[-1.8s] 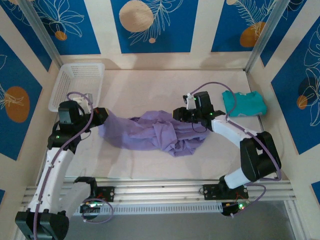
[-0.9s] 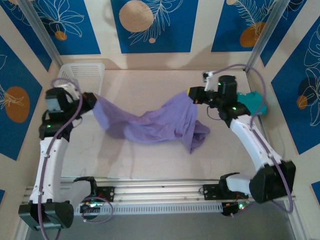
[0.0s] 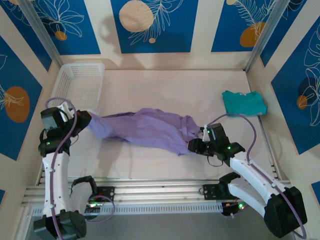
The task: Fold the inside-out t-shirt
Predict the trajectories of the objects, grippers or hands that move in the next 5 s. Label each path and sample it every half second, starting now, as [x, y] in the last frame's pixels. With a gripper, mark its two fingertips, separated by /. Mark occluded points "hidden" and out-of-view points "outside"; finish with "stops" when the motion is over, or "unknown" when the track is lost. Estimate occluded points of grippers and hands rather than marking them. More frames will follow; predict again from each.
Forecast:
robot's left gripper: [90, 114]/[90, 114] [90, 112]/[90, 112] [91, 111]/[91, 111] [91, 111]/[91, 111] [92, 111]/[92, 111] [93, 109]/[93, 109] stops
robot's right gripper: [189, 145]/[194, 147] [189, 144]/[195, 145] [189, 146]/[195, 146] [189, 144]/[194, 145] [191, 145]/[191, 145] [196, 129]/[196, 129] [197, 129]/[197, 129] [193, 130]/[195, 130] [193, 132]/[196, 134] [192, 137]/[197, 138] [191, 139]/[196, 141]

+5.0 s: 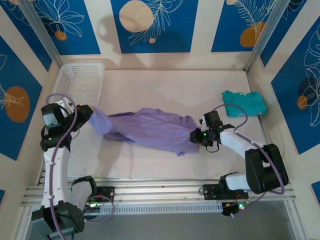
purple t-shirt: [148, 129] [148, 128] [148, 128] [150, 118] [153, 107] [151, 103] [152, 93] [153, 106] [154, 119] [151, 121] [150, 121]
robot's left gripper: [92, 108]/[92, 108] [92, 108]/[92, 108] [92, 108]/[92, 108] [84, 96]/[84, 96] [48, 61]/[48, 61] [79, 56]/[79, 56] [41, 50]/[41, 50] [21, 43]/[21, 43] [99, 40]/[100, 40] [112, 68]/[120, 64] [132, 110]/[142, 109]
robot's right gripper: [191, 139]/[196, 141] [193, 138]/[193, 138] [195, 129]/[195, 129] [207, 106]/[207, 106] [249, 81]/[250, 81] [220, 67]/[221, 67] [247, 63]/[247, 63] [264, 69]/[264, 68] [222, 55]/[222, 55] [203, 77]/[207, 78] [200, 127]/[206, 129]

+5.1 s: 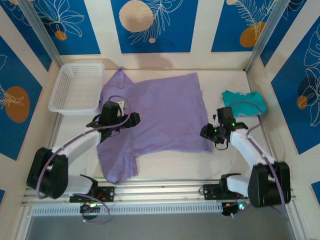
purple t-shirt: [150, 121] [150, 121] [150, 121] [150, 120] [150, 119] [150, 119] [150, 119] [150, 119] [151, 116] [152, 113] [152, 109]
robot's left gripper: [130, 119]/[139, 117] [124, 125]/[134, 123] [123, 124]/[134, 123] [117, 126]/[129, 125] [113, 158]/[123, 155] [103, 176]/[112, 172] [107, 176]/[112, 174] [110, 171]/[110, 171] [101, 145]/[101, 145] [100, 138]/[100, 138] [102, 123]/[102, 123]
robot's right gripper: [202, 134]/[208, 136] [206, 147]/[213, 151] [207, 149]/[213, 153] [211, 148]/[212, 148] [213, 140]/[213, 140] [210, 140]/[210, 140] [210, 139]/[210, 139] [212, 139]/[212, 139] [214, 139]/[214, 139] [214, 136]/[214, 136] [209, 124]/[209, 124]

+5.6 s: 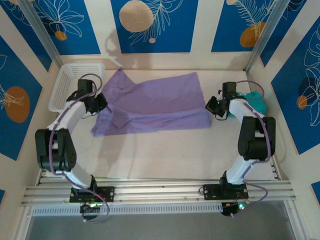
purple t-shirt: [152, 104] [152, 104] [155, 105] [162, 111] [166, 116] [166, 116] [166, 116] [166, 116] [166, 117] [166, 118] [166, 121]
white plastic basket: [78, 88] [77, 89] [78, 87] [82, 86] [86, 89] stops
robot's left gripper: [105, 105]/[105, 105] [97, 110]/[105, 104] [105, 123]/[112, 117] [115, 135]/[122, 131] [109, 129]/[117, 125] [112, 141]/[118, 138] [113, 142]/[118, 139] [114, 142]/[118, 139] [110, 144]/[116, 140] [116, 129]/[124, 126] [118, 134]/[126, 131]
robot's right gripper: [207, 108]/[207, 109] [200, 106]/[204, 109] [200, 118]/[204, 119] [218, 132]/[223, 133] [191, 123]/[199, 122] [132, 138]/[138, 130] [135, 133]/[136, 131] [142, 111]/[142, 111] [158, 106]/[163, 104] [194, 116]/[202, 117] [207, 128]/[216, 133]

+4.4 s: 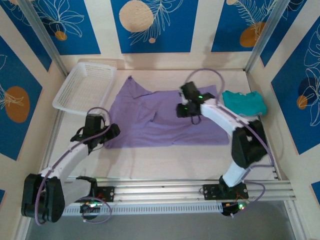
purple t-shirt: [166, 117] [166, 120] [165, 124] [162, 128] stops
robot's left gripper: [110, 133]/[118, 130] [121, 131]/[129, 128] [113, 144]/[121, 140] [115, 118]/[124, 115] [121, 94]/[130, 92] [120, 90]/[129, 88] [121, 88]/[130, 88] [121, 87]/[124, 87] [123, 83]/[123, 83] [121, 82]/[121, 82] [114, 90]/[114, 90]
robot's right gripper: [179, 113]/[186, 112] [206, 127]/[215, 132] [215, 136]/[221, 144] [206, 111]/[215, 116] [205, 91]/[214, 94] [205, 93]/[212, 95] [207, 95]/[210, 95] [208, 95]/[210, 95] [208, 94]/[209, 95] [210, 94]/[210, 94] [214, 95]/[214, 95]

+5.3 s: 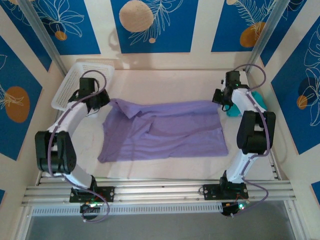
purple t-shirt: [162, 131] [162, 136] stops
robot's left gripper: [107, 99]/[107, 99] [107, 111]/[107, 111] [108, 119]/[108, 119] [110, 129]/[110, 129] [111, 126]/[111, 126] [112, 126]/[112, 126] [112, 126]/[112, 126] [111, 127]/[111, 127] [109, 143]/[114, 138] [120, 143]/[127, 139] [124, 148]/[129, 145]
robot's right gripper: [218, 100]/[218, 100] [220, 111]/[221, 111] [220, 119]/[220, 119] [213, 120]/[221, 123] [144, 136]/[152, 129] [128, 138]/[134, 130] [134, 129]/[135, 129] [139, 129]/[139, 128] [146, 141]/[149, 137] [148, 143]/[152, 139] [148, 143]/[152, 139]

